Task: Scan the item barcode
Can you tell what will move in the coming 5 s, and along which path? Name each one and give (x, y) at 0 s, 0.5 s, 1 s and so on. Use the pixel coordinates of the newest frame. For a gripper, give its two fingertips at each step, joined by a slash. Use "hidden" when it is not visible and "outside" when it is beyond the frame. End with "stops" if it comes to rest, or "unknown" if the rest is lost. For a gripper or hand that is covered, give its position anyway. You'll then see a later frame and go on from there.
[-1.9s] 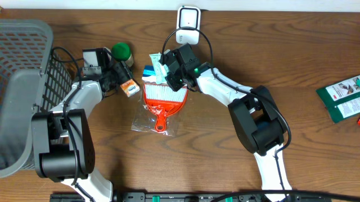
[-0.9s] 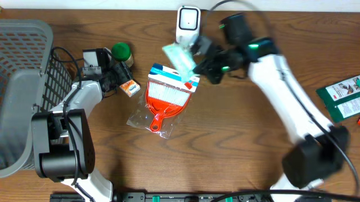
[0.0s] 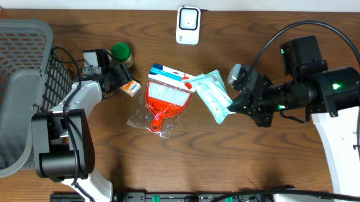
light teal wipes packet: (212, 94) (212, 93) (214, 87) (216, 82) (214, 85) (213, 88) (215, 47) (205, 19) (192, 7) (188, 9) (198, 11)
robot's right gripper: (230, 107)/(230, 107) (229, 105)/(229, 104) (233, 95)/(233, 95) (232, 95)/(232, 94) (230, 98)/(230, 98) (229, 100)/(230, 100) (226, 61)/(226, 61) (210, 31)/(210, 31) (187, 11)/(187, 11) (193, 21)/(193, 21) (205, 25)/(205, 25)

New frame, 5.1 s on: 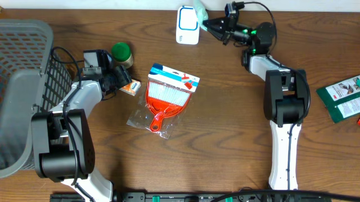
light teal wipes packet: (200, 11) (179, 13) (179, 15) (178, 17) (181, 15) (185, 9) (190, 3) hidden hidden hidden (256, 6)
robot's left gripper: (117, 82)/(131, 75) (116, 82)/(130, 75) (116, 84)/(130, 76) (115, 84)/(129, 77) (122, 70)/(135, 64) (134, 54)/(146, 52) (135, 58)/(146, 55) (133, 60)/(145, 57) (133, 63)/(145, 59) (133, 65)/(145, 60) (134, 69)/(145, 64)
robot's right gripper: (202, 23)/(202, 23) (185, 26)/(185, 26) (188, 25)/(188, 25) (188, 33)/(188, 33) (180, 39)/(180, 39) (163, 47)/(163, 47) (187, 25)/(187, 25) outside outside outside (270, 17)/(270, 17)

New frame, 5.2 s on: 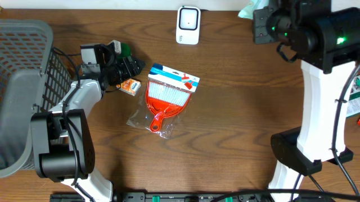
light teal wipes packet: (256, 6) (218, 40) (192, 57) (190, 79) (211, 99) (227, 109) (234, 120) stops
robot's left gripper: (134, 70)/(145, 64) (133, 70)/(144, 65) (133, 71)/(144, 66) (133, 73)/(145, 68) (132, 74)/(144, 69) (132, 74)/(144, 70) (132, 75)/(144, 70) (129, 79)/(141, 74) stops
robot's right gripper: (262, 21)/(262, 21) (224, 55)/(224, 55) (198, 80)/(198, 80) (200, 84)/(200, 84) (216, 107)/(216, 107) (235, 106)/(237, 104) (223, 115)/(242, 94) (188, 118)/(213, 109) (200, 133)/(225, 125) (220, 128)/(247, 118) (226, 132)/(251, 120)

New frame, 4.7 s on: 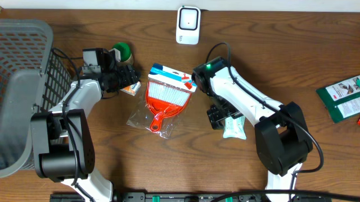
robot's right gripper: (225, 128)/(251, 117) (225, 134)/(249, 121) (231, 141)/(251, 123) (212, 141)/(234, 127) (219, 134)/(238, 121) (230, 127)/(239, 120) (229, 129)/(241, 120) (228, 131)/(238, 124) (233, 135)/(241, 129) (237, 131)/(237, 131) (223, 117)/(224, 117)

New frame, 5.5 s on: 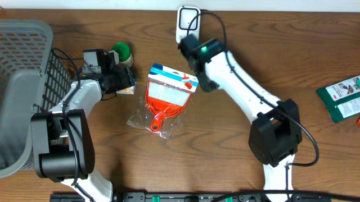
light teal wipes packet: hidden (204, 24) (182, 12) (169, 13) (180, 21) (185, 24) (182, 30) (190, 29) (193, 25) (191, 26) (191, 20)
robot's right gripper: (221, 79)/(221, 79) (204, 43)/(204, 43) (175, 22)/(175, 22) (168, 25)/(168, 25) (180, 35)/(180, 35) (187, 34)/(187, 34) (182, 38)/(182, 38) (189, 39)/(189, 39) (195, 36)/(195, 36) (192, 37)/(192, 37) (192, 35)/(192, 35)

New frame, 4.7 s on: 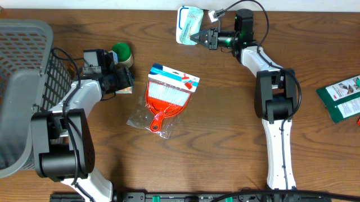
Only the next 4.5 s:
light teal wipes packet: (191, 26) (190, 16) (190, 16) (199, 18) (223, 21) (247, 26) (301, 33) hidden hidden hidden
robot's right gripper: (192, 37)/(192, 37) (192, 28)/(192, 28) (195, 27)/(195, 27) (200, 21)/(200, 21) (216, 43)/(216, 43) (243, 37)/(243, 37) (306, 38)/(307, 38) outside outside outside

